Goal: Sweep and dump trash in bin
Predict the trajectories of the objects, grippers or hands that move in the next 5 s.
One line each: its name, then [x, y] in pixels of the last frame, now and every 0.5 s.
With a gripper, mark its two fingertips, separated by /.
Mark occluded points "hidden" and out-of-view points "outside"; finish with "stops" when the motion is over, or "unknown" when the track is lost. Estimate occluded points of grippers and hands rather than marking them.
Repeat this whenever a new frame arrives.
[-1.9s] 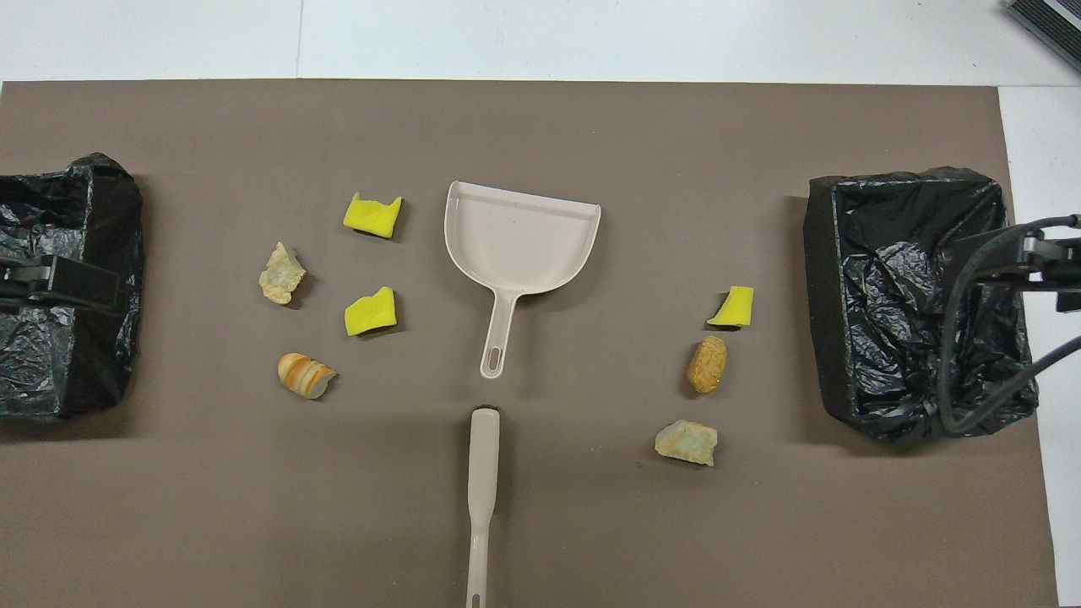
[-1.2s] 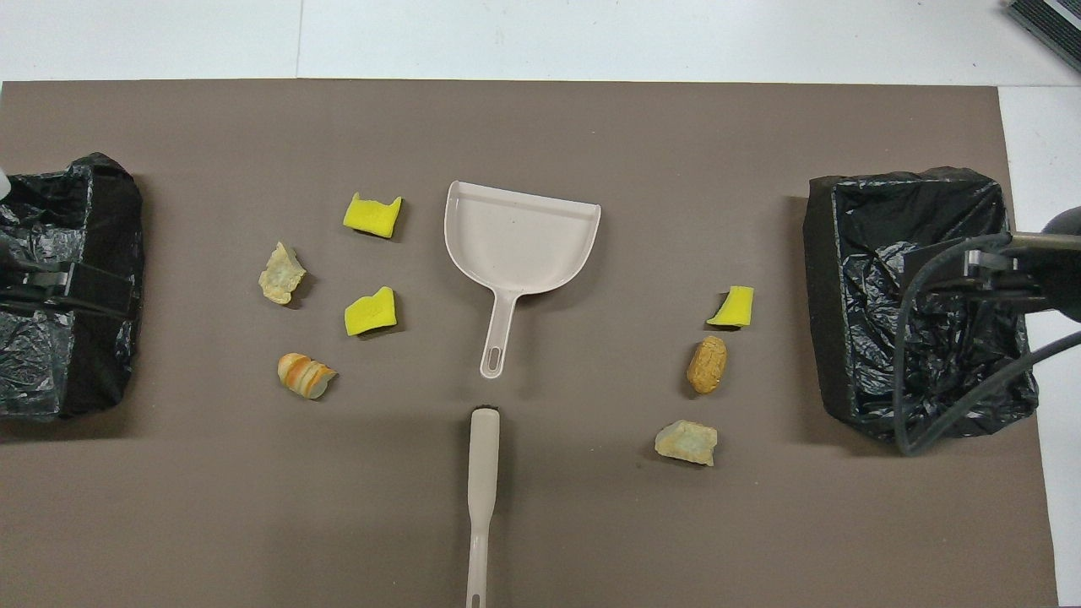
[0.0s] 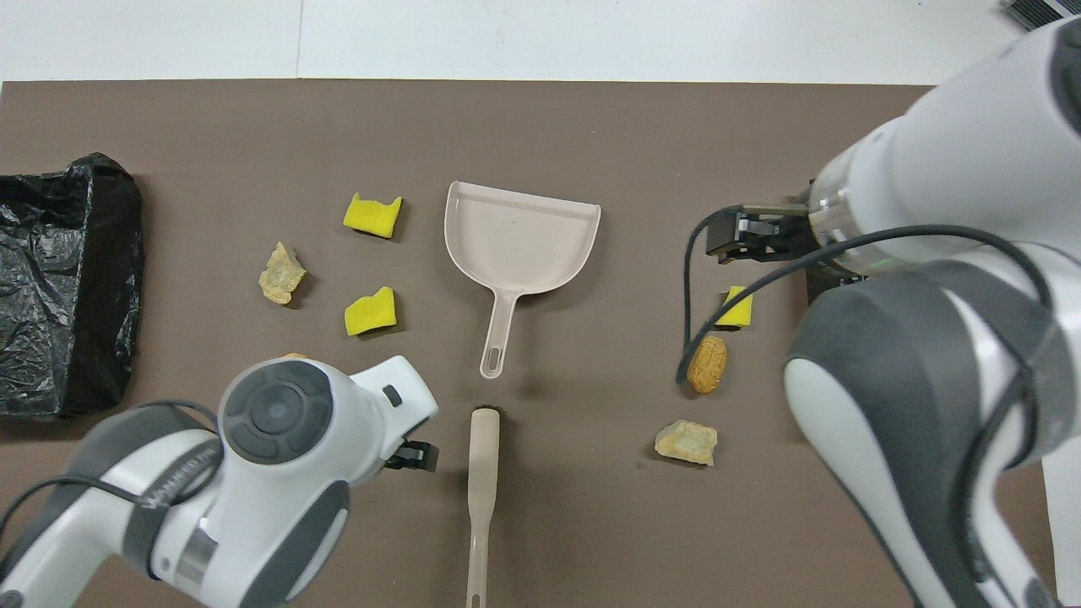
beige dustpan: [519, 250] [519, 250] [519, 250] [519, 250] [519, 250] [519, 250] [513, 246] [497, 219] [496, 246] [500, 281] [508, 302]
beige hand brush: [481, 502] [481, 502] [481, 502] hidden hidden [409, 506] [287, 454] [233, 414] [264, 403] [308, 393] [346, 378]
striped toy croissant: [306, 375] [306, 375] [306, 375] [306, 375] [306, 375] [306, 375] [306, 375] [306, 375] [318, 373] [341, 368] [380, 362]
robot's left gripper: [411, 454]/[341, 442] [475, 516]/[410, 504] [496, 541]/[434, 531] [484, 539]/[454, 534] [471, 543]/[454, 540] [413, 542]/[395, 538] [283, 487]/[266, 482] [227, 434]/[209, 433] [248, 439]/[230, 445] [323, 414]/[308, 421] [360, 403]/[344, 405]
robot's right gripper: [815, 263]/[726, 253] [727, 277]/[643, 268] [606, 300]/[531, 291] [522, 324]/[456, 319] [533, 337]/[472, 333] [525, 341]/[492, 339] [517, 341]/[496, 339] [555, 300]/[534, 310] [588, 289]/[576, 307] [609, 279]/[606, 301] [606, 283]/[607, 304]

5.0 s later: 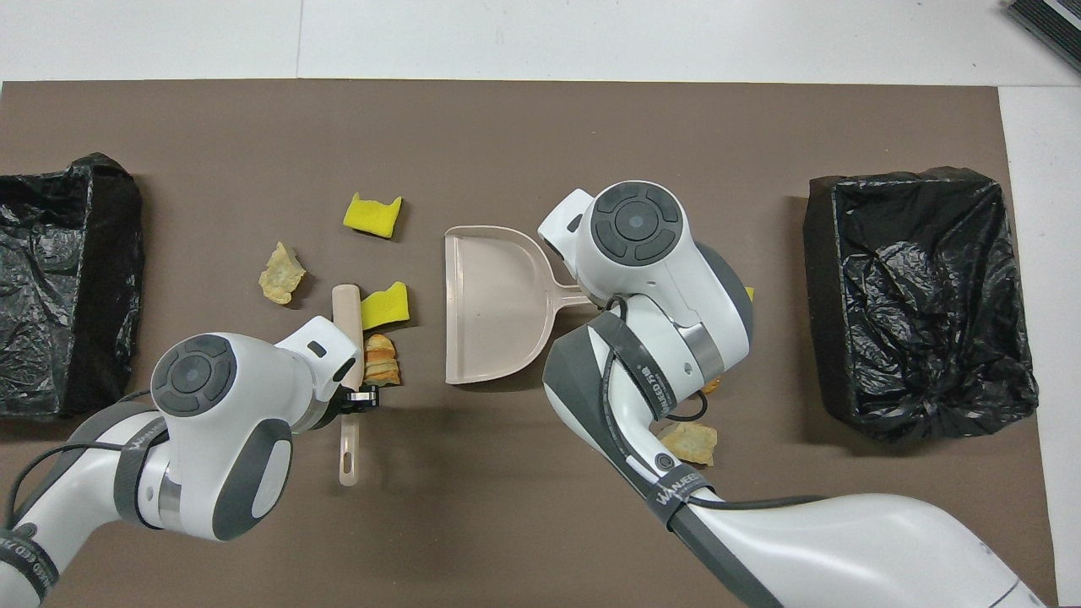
beige dustpan: [508, 302] [505, 304] [508, 306] [507, 277] [488, 238] [479, 229] [471, 241] [468, 247] [472, 244] [529, 250] [676, 270]
beige hand brush: [348, 377] [413, 387] [479, 364] [359, 306] [228, 287] [248, 290] [350, 280] [406, 274] [373, 282] [355, 347] [436, 446]
notched yellow sponge piece: [373, 216] [373, 216] [373, 216] [373, 216] [373, 216] [373, 216] [438, 217] [470, 217] [468, 209] [514, 209] [651, 225]
yellow sponge piece: [383, 306] [458, 299] [521, 296] [519, 270] [501, 233] [492, 224] [487, 246] [487, 257] [493, 249] [550, 250] [692, 265]
striped toy croissant: [382, 361] [438, 370] [506, 362] [486, 336] [464, 296] [452, 285] [445, 298] [455, 303] [468, 299] [531, 307] [678, 331]
pale crumpled food scrap: [280, 274] [280, 274] [280, 274] hidden [280, 274] [291, 272] [388, 263] [445, 261] [452, 262] [505, 272] [646, 296]
robot's left gripper: [360, 402]/[344, 404] [424, 415]/[408, 414] [492, 393]/[476, 394] [369, 340]/[352, 341] [226, 319]/[207, 318] [243, 319]/[226, 319] [365, 306]/[349, 306] [446, 312]/[430, 310] [352, 301]/[335, 300] [354, 373]/[336, 372] [447, 479]/[428, 479]
robot's right gripper: [606, 282]/[607, 303] [603, 280]/[605, 301] [608, 278]/[609, 299] [605, 262]/[606, 282] [588, 227]/[586, 247] [576, 220]/[575, 240] [566, 236]/[565, 256] [566, 236]/[565, 256] [569, 231]/[568, 251] [624, 227]/[625, 248] [789, 237]/[794, 259]

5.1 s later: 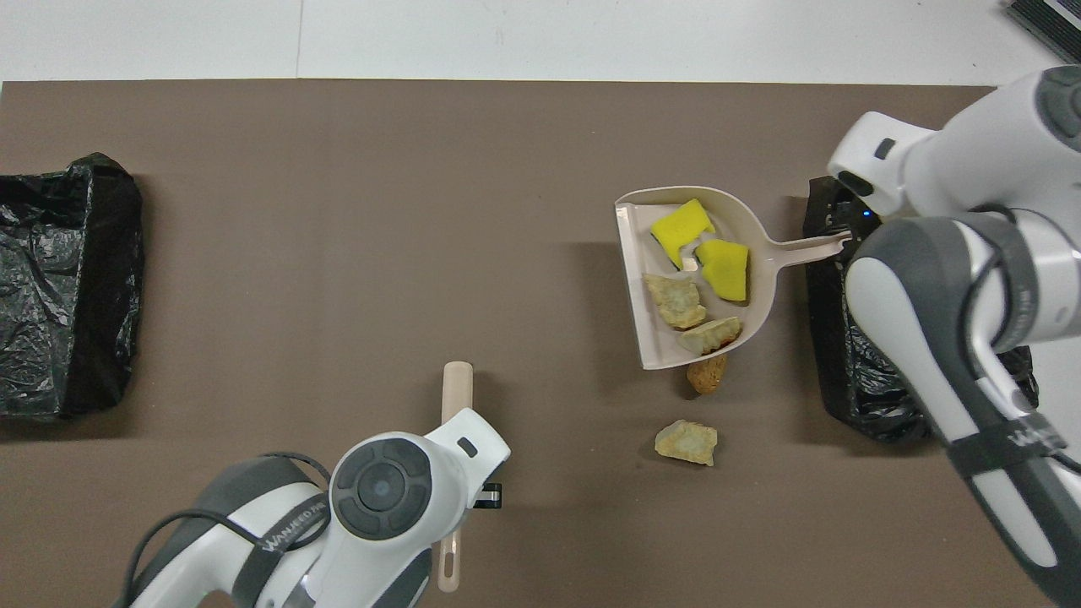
beige dustpan: [708, 274] [914, 280] [978, 290] [987, 278] [1026, 284] [1020, 254] [832, 197] [645, 167] [554, 192] [494, 230] [474, 243]
beige hand brush: [454, 466] [484, 493] stops
notched yellow sponge piece: [681, 228] [882, 233] [943, 242] [920, 235] [897, 258] stops
yellow sponge piece: [723, 269] [926, 278] [981, 288] [947, 280] [915, 303] stops
striped toy croissant: [709, 336] [909, 348] [960, 355] [921, 337] [870, 328] stops
pale crumpled food scrap: [676, 301] [876, 309] [919, 317] [881, 317] [893, 367] [897, 363] hidden [897, 363] stops
robot's left gripper: [462, 493]/[444, 493] [496, 521]/[479, 521] [501, 472]/[442, 481] [413, 349]/[347, 354] [258, 267]/[183, 270] [116, 259]/[27, 264] [117, 279]/[25, 282] [123, 291]/[32, 294] [126, 295]/[32, 295] stops
robot's right gripper: [825, 235]/[830, 258] [1048, 248]/[1053, 273] outside outside outside outside [987, 213]/[975, 241] [737, 239]/[716, 255] [582, 279]/[560, 284] [497, 319]/[475, 320] [483, 329]/[461, 330]

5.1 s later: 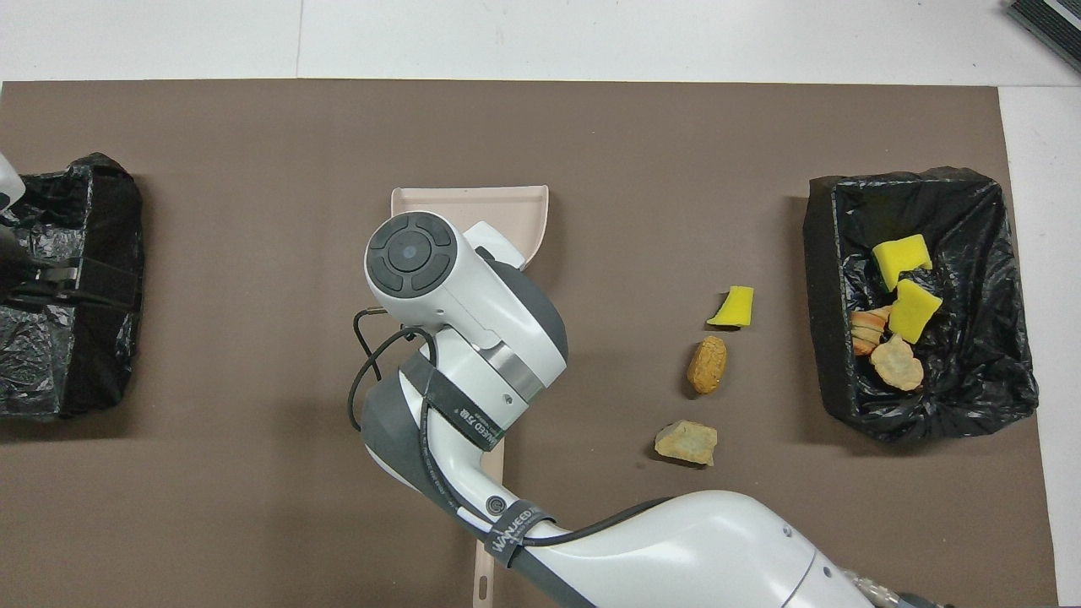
beige dustpan: [471, 245] [474, 246] [476, 247] [476, 247] [476, 247] [476, 247] [476, 247] [476, 247] [478, 244] [460, 227] [395, 195]
robot's left gripper: [130, 301]/[38, 301] [131, 297]/[38, 297] [130, 297]/[38, 298] [131, 297]/[39, 297] [148, 297]/[57, 296] [340, 290]/[262, 289] [480, 297]/[414, 301] [524, 339]/[462, 338] [490, 333]/[467, 333] [465, 317]/[444, 316] [347, 280]/[327, 271]
robot's right gripper: [481, 331]/[459, 331] [486, 332]/[464, 332] [525, 300]/[459, 297] [727, 233]/[644, 210] [930, 273]/[828, 250] [1030, 298]/[919, 278] [1043, 299]/[932, 279] [1040, 303]/[929, 283] [1017, 315]/[910, 296] [986, 345]/[882, 328] [825, 466]/[734, 456]

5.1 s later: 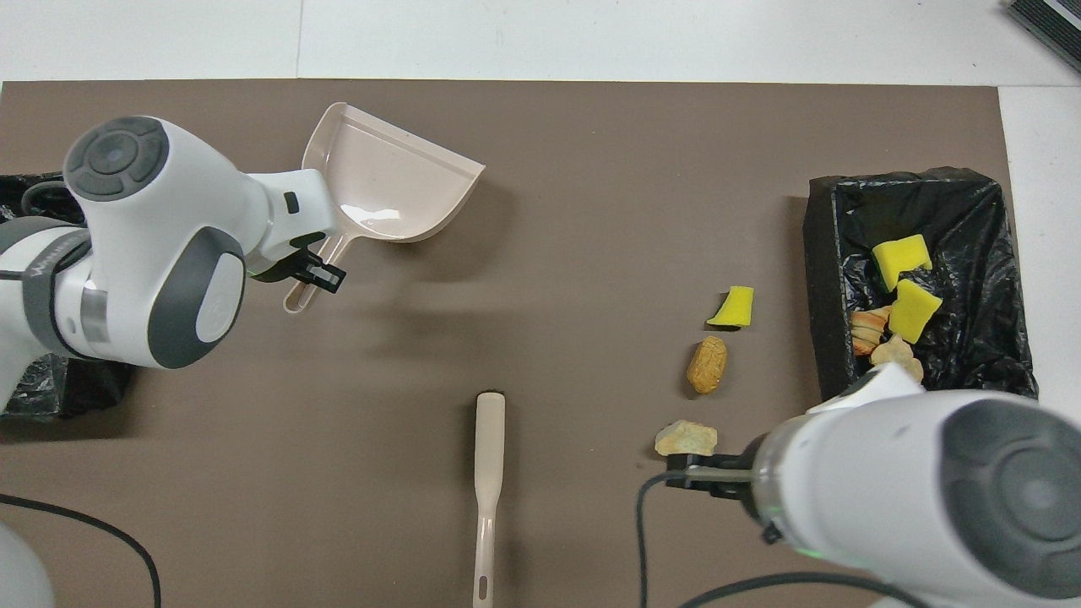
beige dustpan: [380, 187] [337, 222] [305, 266] [309, 296] [312, 303] [333, 298] [374, 299] [398, 310] [409, 328] [433, 348] [464, 369]
beige hand brush: [488, 491] [488, 491] [488, 491] [488, 491] [490, 489] [503, 467] [519, 448] [528, 447] [558, 438] [625, 431] [704, 456]
robot's left gripper: [328, 279]/[308, 269] [243, 289]/[231, 273] [185, 310]/[182, 290] [190, 322]/[188, 301] [193, 334]/[191, 313] [210, 330]/[208, 310] [274, 327]/[272, 305] [288, 331]/[287, 310] [294, 350]/[293, 328] [334, 373]/[332, 352] [358, 399]/[355, 377]
robot's right gripper: [774, 482]/[689, 472] [575, 528]/[509, 516] [525, 537]/[468, 531] [511, 545]/[467, 542] [495, 554]/[477, 553] [506, 525]/[489, 523] [514, 512]/[496, 509] [530, 515]/[512, 512] [540, 506]/[522, 502] [620, 487]/[602, 483] [699, 526]/[681, 520]

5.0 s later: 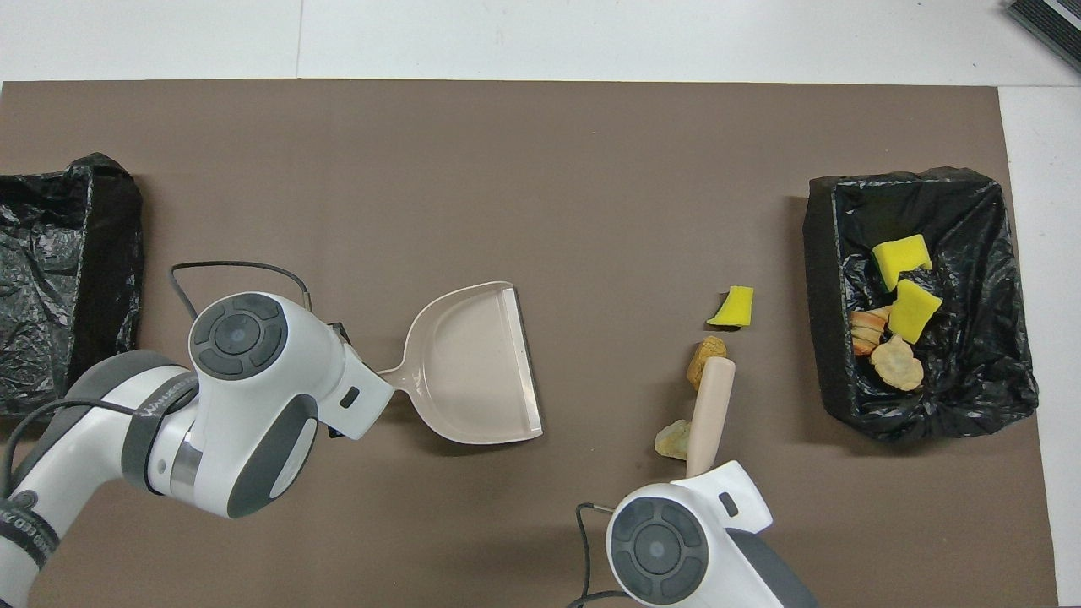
beige dustpan: [461, 367] [494, 390] [489, 391] [488, 390] [488, 390] [490, 387] [490, 382] [493, 381] [495, 383] [491, 385] [478, 390]
beige hand brush: [703, 454] [716, 476] [655, 440] [609, 409] [633, 384] [721, 342] [784, 329] [753, 350] [656, 377] [585, 406] [540, 421]
small yellow-green sponge piece: [733, 307] [733, 307] [733, 307] [734, 307] [736, 306] [736, 306] [736, 307] [708, 318] [623, 353] [567, 388] [549, 385]
orange-brown nugget: [708, 363] [708, 363] [699, 349] [695, 333] [699, 331] [699, 331] [699, 331] [678, 339] [625, 360] hidden [638, 417]
pale bread wedge: [686, 443] [686, 443] [644, 424] [592, 392] [593, 392] [594, 391] [597, 387] [598, 389] [597, 418] [591, 464] hidden
robot's left gripper: [356, 396]/[354, 374] [393, 425]/[389, 404] [388, 427]/[384, 406] [387, 429]/[383, 408] [388, 429]/[383, 408] [390, 428]/[384, 407] [392, 428]/[386, 407] [395, 430]/[388, 409] [395, 429]/[389, 409] [395, 430]/[389, 409] [374, 437]/[367, 416]
robot's right gripper: [694, 522]/[676, 516] [699, 539]/[682, 530] [641, 503]/[625, 493] [566, 461]/[550, 451] [622, 458]/[603, 452] [755, 386]/[735, 387] [824, 384]/[805, 387] [787, 398]/[769, 402] [684, 433]/[667, 437] [614, 465]/[597, 470] [567, 484]/[548, 489]

